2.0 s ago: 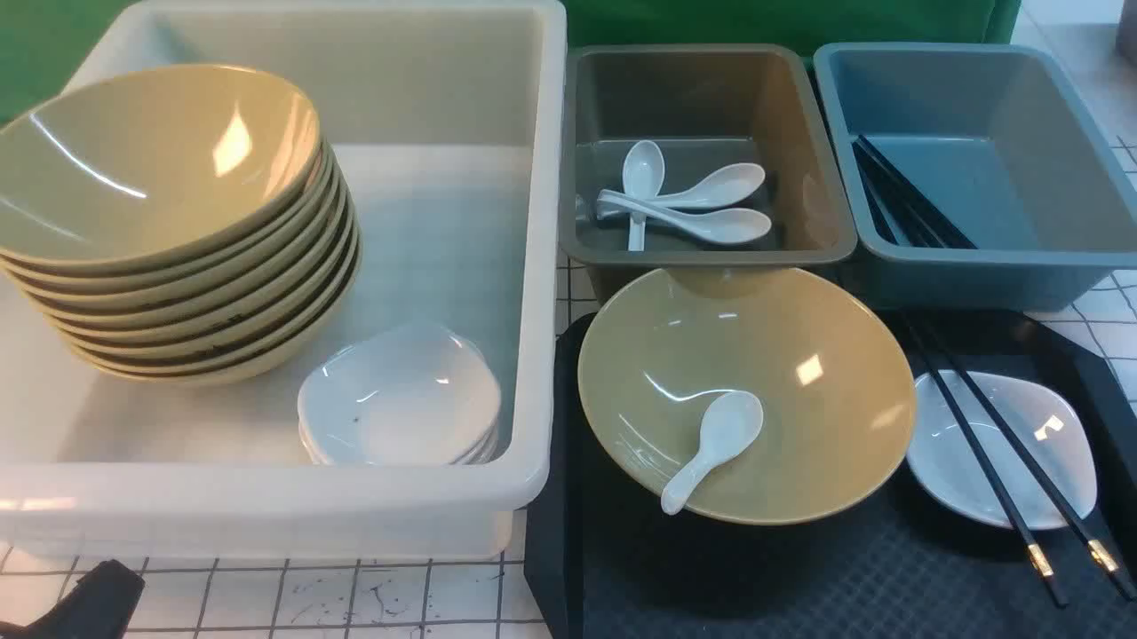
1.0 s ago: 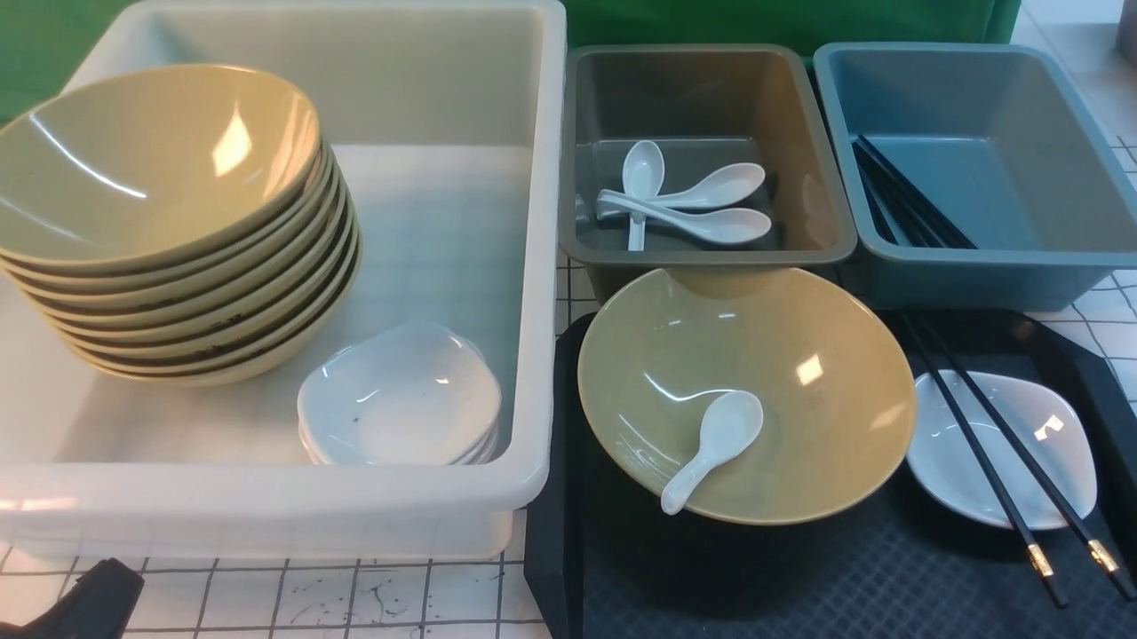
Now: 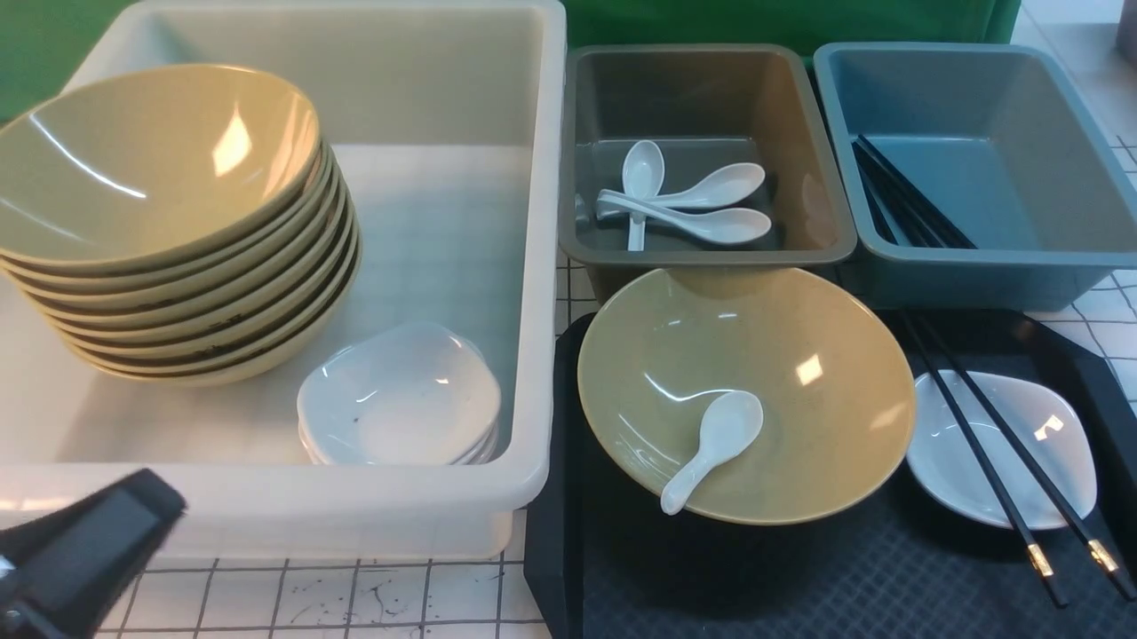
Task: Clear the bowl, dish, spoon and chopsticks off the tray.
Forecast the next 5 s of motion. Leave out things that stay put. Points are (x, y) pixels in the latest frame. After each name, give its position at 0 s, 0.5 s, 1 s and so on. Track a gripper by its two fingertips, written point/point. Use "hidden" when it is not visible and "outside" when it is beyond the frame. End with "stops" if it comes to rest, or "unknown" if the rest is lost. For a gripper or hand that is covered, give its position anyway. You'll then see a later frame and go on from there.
pair of black chopsticks: (1006, 460) (1006, 460) (1006, 460) (1002, 460) (998, 461) (995, 461) (1037, 468) (1054, 350) (1015, 175) (950, 194) (920, 203)
robot's left gripper: (157, 496)/(157, 496) (356, 535)/(356, 535) (540, 387)/(540, 387) (582, 408)/(582, 408) (583, 410)/(583, 410) (583, 410)/(583, 410) (588, 416)/(588, 417) (594, 371)/(594, 371) (623, 121)/(623, 121) (610, 92)/(610, 92) (603, 218)/(603, 218)
robot's right gripper: outside outside (1124, 623)/outside (1105, 508)/outside (977, 493)/(1064, 470) (980, 487)/(1027, 473) (1010, 498)/(1027, 492) outside (1015, 127)/(1034, 124) (938, 151)/(959, 150) (991, 92)/(1035, 87)

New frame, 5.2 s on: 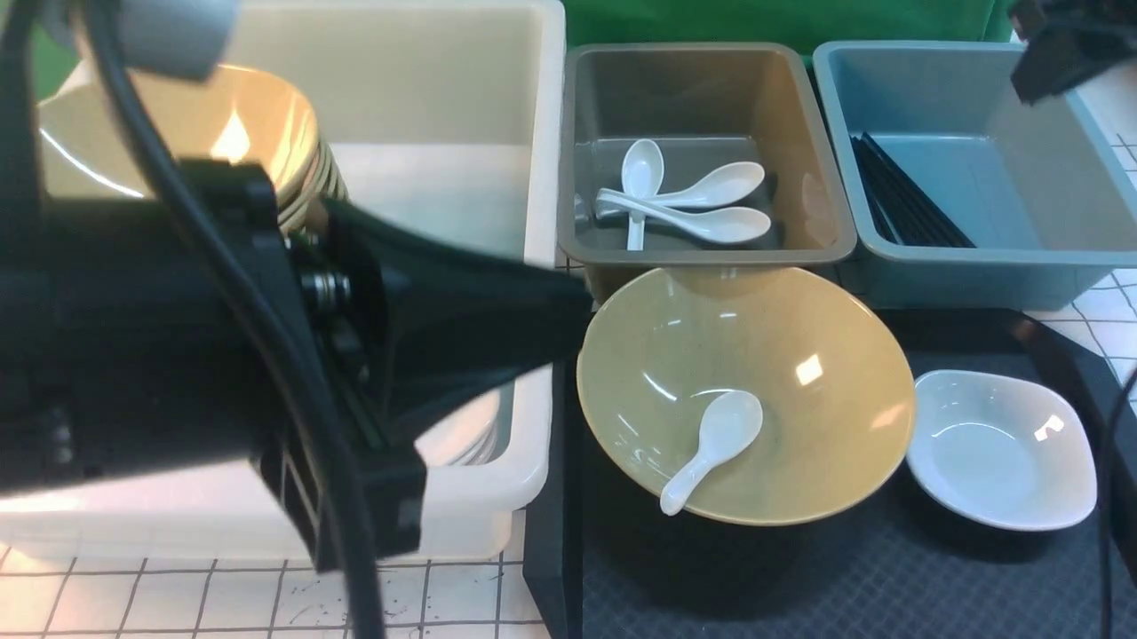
small white dish: (1002, 449) (1002, 449) (1002, 447) (966, 428) (776, 365) (586, 302) (427, 280) (401, 390) stops
robot's left gripper: (575, 315)/(575, 315) (551, 348)/(551, 348) (551, 356)/(551, 356) (551, 361)/(551, 361) (551, 361)/(551, 361) (312, 336)/(312, 336) outside outside outside outside (33, 403)/(33, 404)
robot's right gripper: (1026, 94)/(1052, 90) (996, 508)/(1033, 472) (933, 533)/(978, 482) (941, 504)/(959, 480) (1088, 502)/(1095, 497) (892, 298)/(898, 289) (452, 326)/(450, 316) (417, 370)/(414, 362) (438, 367)/(435, 359) (447, 400)/(433, 339) (467, 276)/(486, 199)

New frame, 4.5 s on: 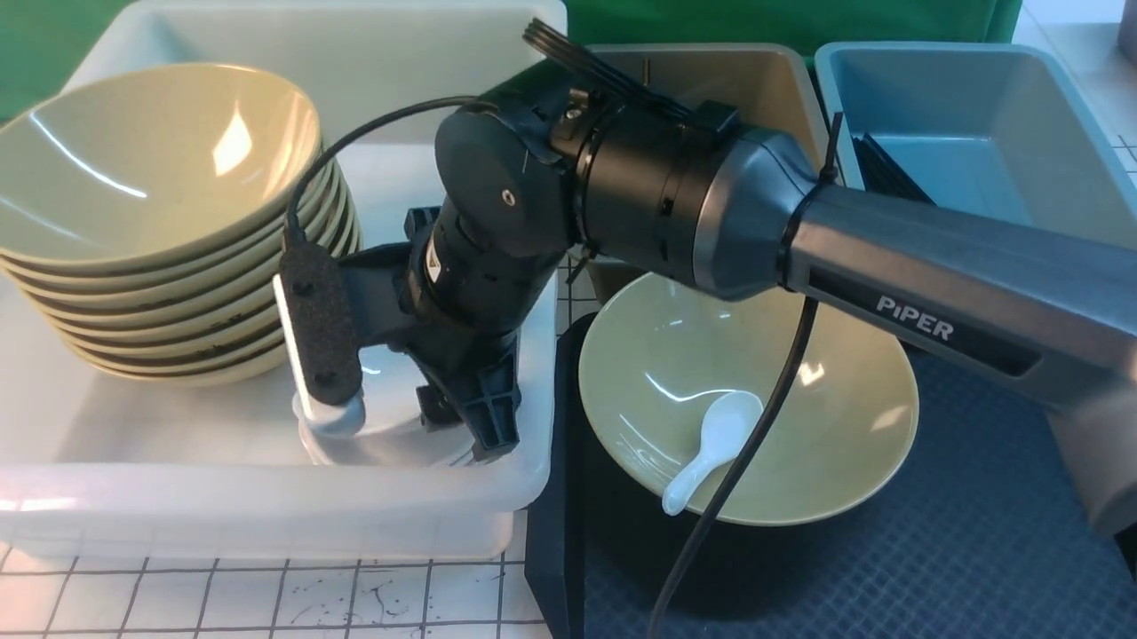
white soup spoon: (716, 447) (716, 447) (716, 447) (716, 447) (713, 449) (692, 445) (726, 316) (728, 192) (707, 99) (700, 192) (700, 192)
robot's left gripper: outside (57, 403)/(57, 403) (422, 446)/(423, 446) (705, 469)/(705, 469) (694, 425)/(742, 445) (669, 452)/(714, 480) (700, 416)/(710, 422) (756, 92)/(766, 93) (703, 131)/(714, 133) (662, 113)/(731, 117) (837, 277)/(837, 277)
robot's right gripper: (448, 404)/(434, 340) (481, 260)/(502, 189) (1044, 368)/(1060, 353) outside outside outside outside outside outside outside outside

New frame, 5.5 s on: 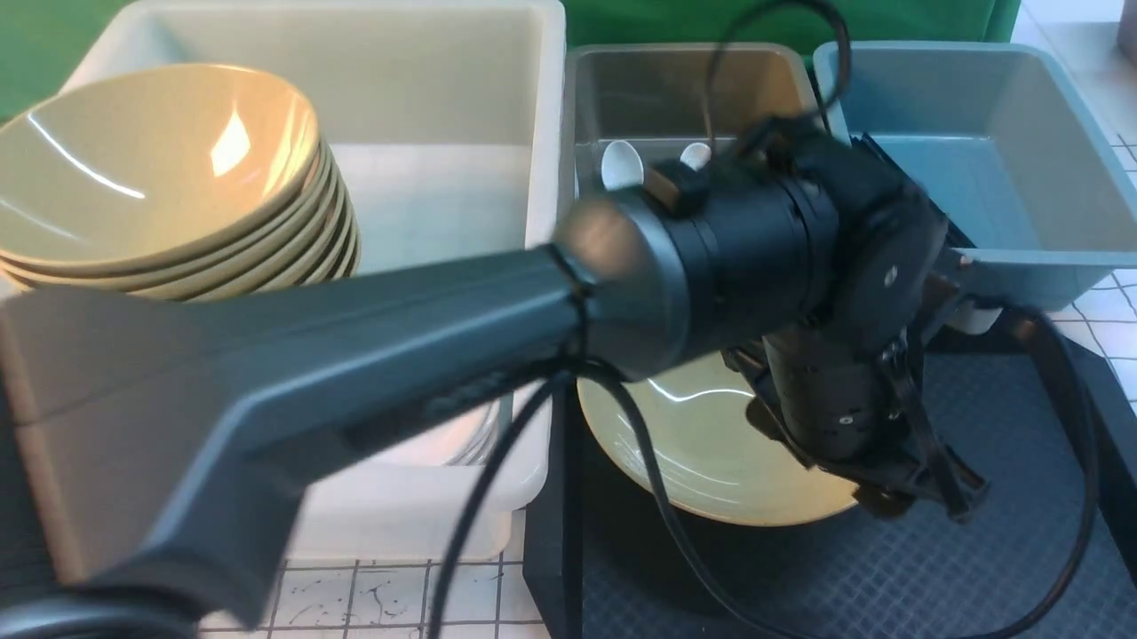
large tan bowl: (746, 396) (755, 410) (722, 344) (443, 138) (114, 66) (107, 135) (144, 154) stops
robot's left gripper: (837, 458)/(886, 501) (806, 471)/(836, 503) (977, 477)/(980, 480) (495, 45)/(499, 48) (262, 52)/(265, 54) (259, 137)/(271, 144) (236, 54)/(345, 75) (181, 61)/(182, 61) (195, 449)/(195, 449) (250, 546)/(250, 546) outside

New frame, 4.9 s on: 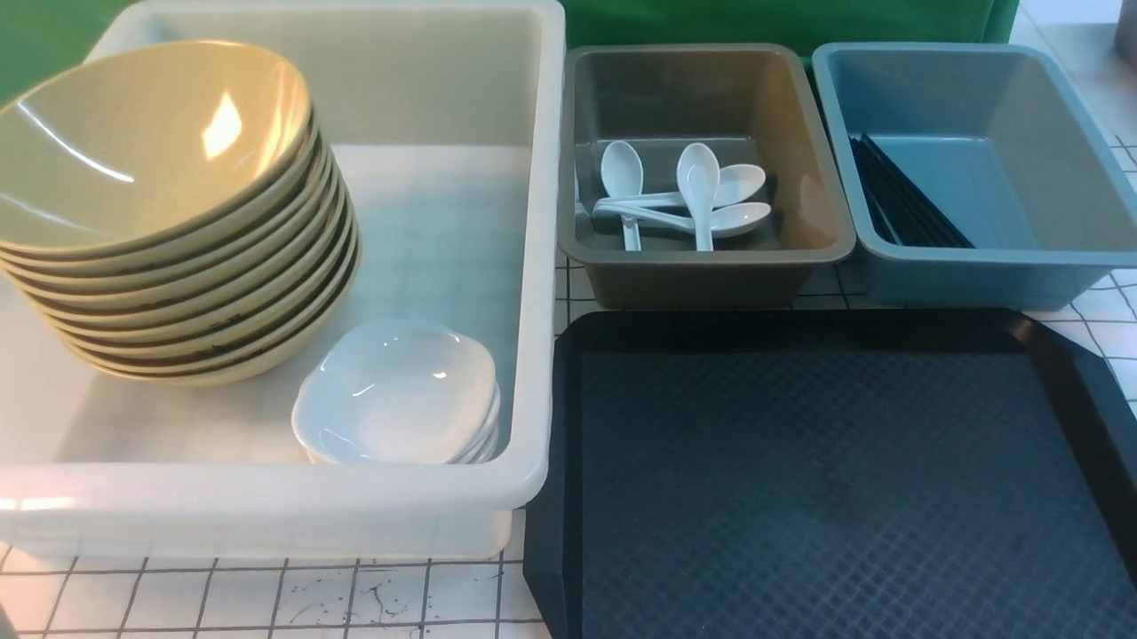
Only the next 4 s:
robot's left gripper: outside outside outside outside outside (90, 514)/(90, 514) (110, 557)/(111, 557) (135, 585)/(135, 584) (135, 585)/(135, 584)

